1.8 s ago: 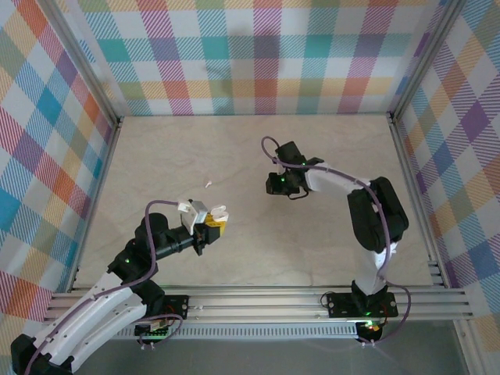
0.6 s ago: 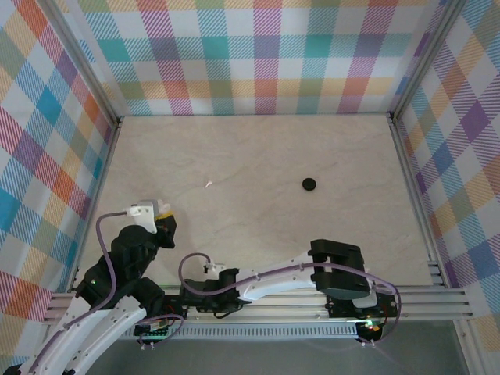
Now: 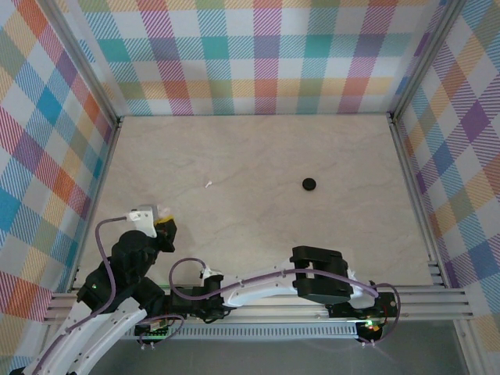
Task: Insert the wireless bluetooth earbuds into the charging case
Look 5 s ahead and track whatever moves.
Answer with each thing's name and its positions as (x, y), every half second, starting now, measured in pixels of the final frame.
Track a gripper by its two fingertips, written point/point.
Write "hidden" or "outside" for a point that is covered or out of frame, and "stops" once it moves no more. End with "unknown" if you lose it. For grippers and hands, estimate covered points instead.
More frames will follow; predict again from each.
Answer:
white charging case: (163, 212) (164, 213) (166, 214) (173, 215) (192, 216) (204, 221) (216, 225) (226, 228) stops
white earbud: hidden hidden hidden hidden hidden hidden hidden (237, 226) (231, 227) (229, 230) (227, 232)
robot's left gripper: (167, 217)/(171, 217) (168, 218)/(172, 218) (167, 218)/(171, 218) (174, 219)/(177, 220) (196, 222)/(199, 224) (223, 226)/(225, 229) (229, 233)/(230, 237) stops
robot's right gripper: (199, 306)/(206, 307) (198, 308)/(204, 309) (199, 307)/(201, 307) (208, 292)/(208, 292) (243, 235)/(243, 235) (254, 210)/(254, 209) (251, 221)/(251, 220) (241, 225)/(241, 225) (235, 228)/(235, 227) (233, 228)/(233, 228) (232, 237)/(231, 227)

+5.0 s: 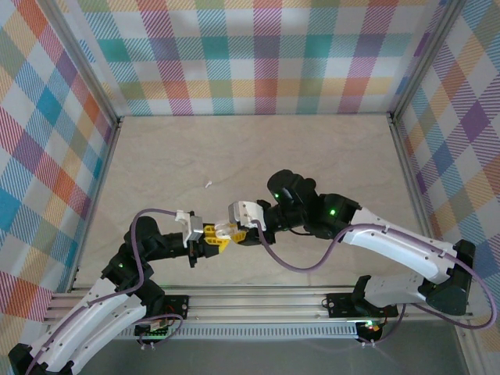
white charging case: (223, 230) (212, 224) (192, 220) (190, 219) (187, 218) (185, 218) (183, 218) stops
white earbud: (227, 232) (214, 227) (195, 222) (192, 221) (189, 221) (187, 220) (185, 220) stops
robot's left gripper: (228, 235)/(229, 239) (217, 229)/(218, 233) (196, 225)/(199, 227) (187, 223)/(190, 225) (190, 224)/(193, 225) (189, 224)/(193, 225) (188, 223)/(191, 225) stops
robot's right gripper: (232, 237)/(231, 226) (235, 226)/(237, 205) (229, 173)/(240, 170) (213, 181)/(223, 182) (210, 177)/(222, 178) (206, 181)/(217, 181) (207, 183)/(215, 183) (222, 190)/(225, 189) (220, 185)/(227, 184) (203, 177)/(215, 176) (208, 183)/(216, 182)

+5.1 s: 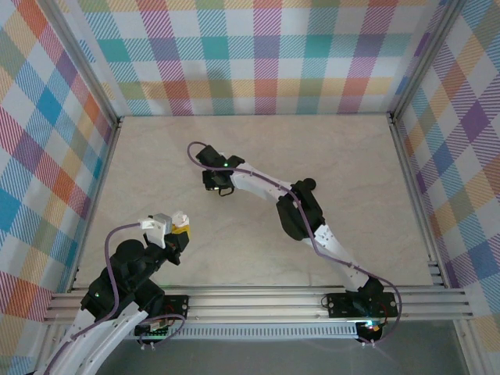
robot's right gripper: (210, 183)/(216, 183) (215, 192)/(218, 191) (239, 222)/(242, 219) (248, 221)/(256, 211) (245, 226)/(248, 226) (242, 224)/(244, 224) (248, 219)/(250, 220) (240, 226)/(242, 226) (242, 223)/(244, 223) (242, 213)/(244, 213) (247, 208)/(249, 208)

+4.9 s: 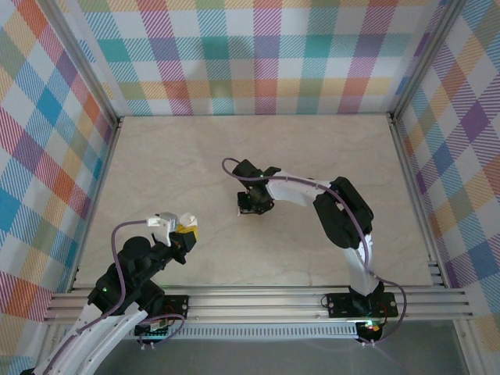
white charging case: (187, 220) (189, 219) (191, 219) (191, 219) (189, 220) (191, 223) (209, 223) (222, 218) (229, 215) (227, 217) (226, 218)
white earbud: (190, 223) (191, 221) (193, 221) (193, 221) (191, 223) (194, 225) (212, 226) (226, 220) (233, 216) (231, 218) (229, 220)
white earbud: (239, 212) (240, 212) (240, 213) (238, 213) (238, 215) (239, 215) hidden hidden (238, 205) (228, 209) (219, 212)
robot's left gripper: (193, 226)/(196, 228) (194, 224)/(197, 226) (195, 225)/(198, 226) (195, 225)/(198, 226) (194, 226)/(197, 228) (195, 228)/(198, 230) (213, 228)/(215, 231) (229, 223)/(231, 226) stops
robot's right gripper: (247, 210)/(249, 210) (240, 204)/(250, 206) (236, 208)/(244, 209) (236, 210)/(242, 210) (237, 214)/(241, 213) (239, 212)/(241, 211) (245, 186)/(247, 185) (246, 184)/(247, 183) (237, 200)/(237, 199) (224, 208)/(224, 207) (224, 210)/(224, 209)

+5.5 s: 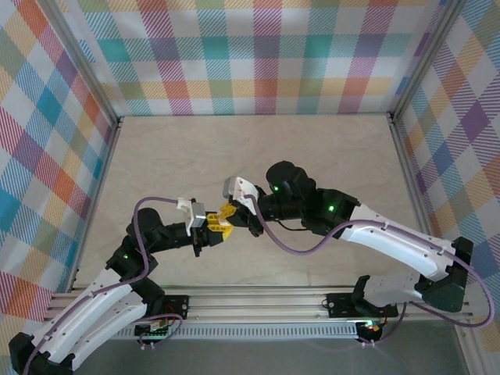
robot's right gripper: (222, 215)/(222, 214) (221, 215)/(221, 214) (223, 215)/(223, 214) (223, 216)/(223, 216) (221, 209)/(221, 209) (222, 214)/(222, 213) (222, 219)/(223, 215) (224, 219)/(226, 209) (230, 185)/(239, 177) (221, 206)/(227, 202) (224, 210)/(228, 207)

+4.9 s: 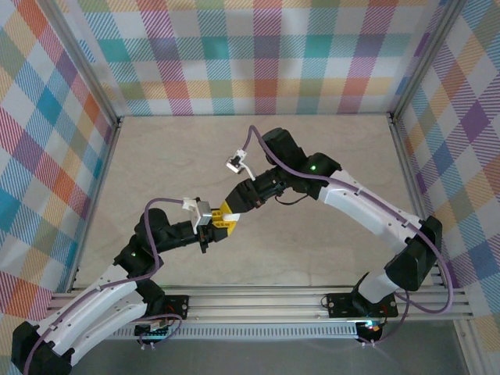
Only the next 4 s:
white charging case: (230, 215) (233, 210) (243, 211) (246, 195) (255, 198) stops
robot's left gripper: (234, 217)/(235, 221) (236, 213)/(237, 217) (245, 214)/(247, 217) (246, 201)/(248, 203) (257, 203)/(260, 204) (246, 201)/(259, 205) (211, 173)/(237, 182) (173, 189)/(199, 194) (160, 187)/(186, 187)
robot's right gripper: (222, 211)/(226, 208) (240, 199)/(246, 195) (240, 201)/(243, 198) (271, 181)/(291, 175) (313, 189)/(342, 192) (323, 185)/(351, 189) (333, 193)/(361, 195) (331, 183)/(359, 184) (335, 175)/(361, 177)

